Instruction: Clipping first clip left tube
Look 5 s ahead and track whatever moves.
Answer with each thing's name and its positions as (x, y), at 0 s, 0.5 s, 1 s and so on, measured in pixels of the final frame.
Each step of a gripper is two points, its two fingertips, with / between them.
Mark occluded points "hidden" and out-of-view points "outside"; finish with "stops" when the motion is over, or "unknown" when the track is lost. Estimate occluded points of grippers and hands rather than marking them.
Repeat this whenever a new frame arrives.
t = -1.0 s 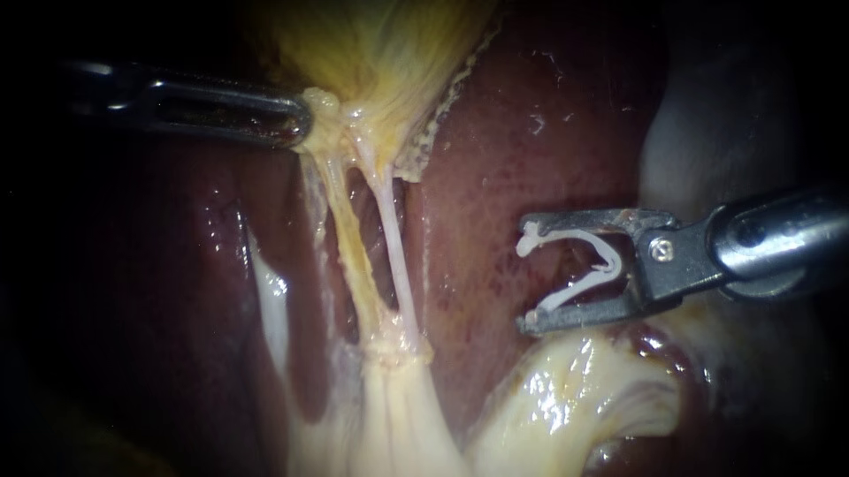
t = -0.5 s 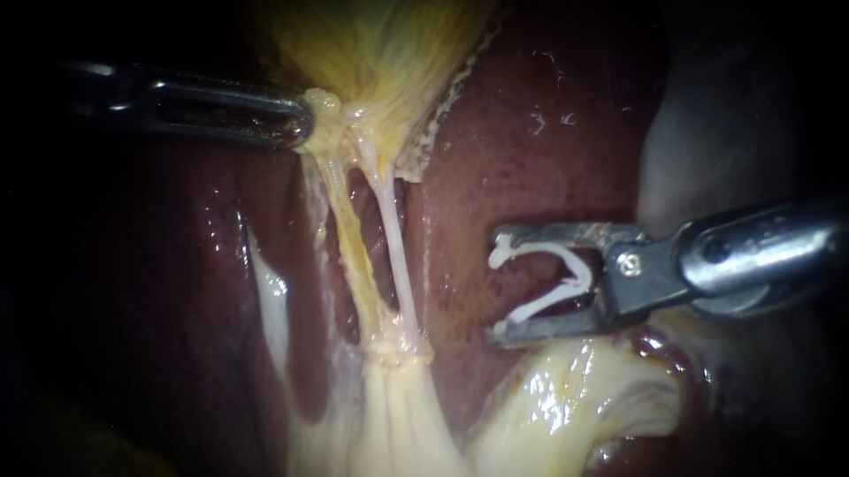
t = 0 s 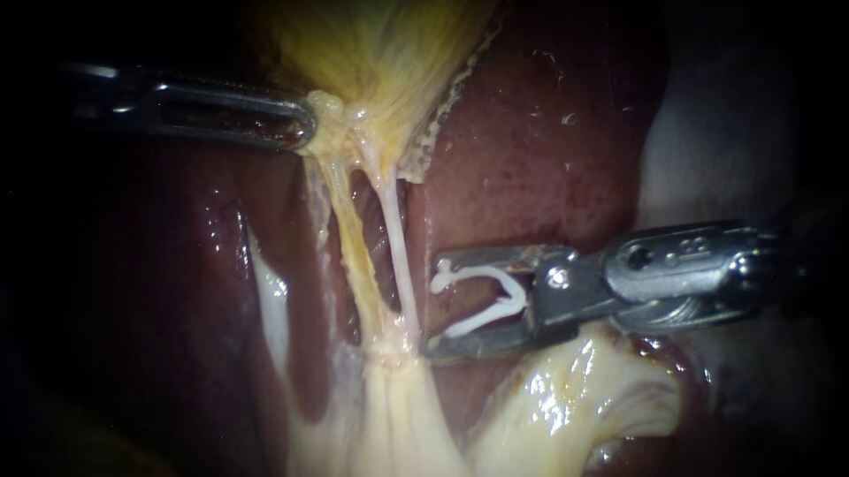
white surgical clip: (479, 299) (438, 311) (431, 305) (439, 303) (434, 321) (423, 318) (410, 308) (398, 297) (367, 333) (353, 344) (352, 327)
right gripper: (434, 262)/(424, 350) (397, 280)/(385, 364) (390, 272)/(378, 351) (399, 269)/(385, 349) (392, 291)/(384, 373) (381, 290)/(375, 369) (369, 281)/(363, 357) (358, 272)/(352, 346) (324, 306)/(325, 383) (309, 330)/(312, 383) (304, 327)/(304, 350)

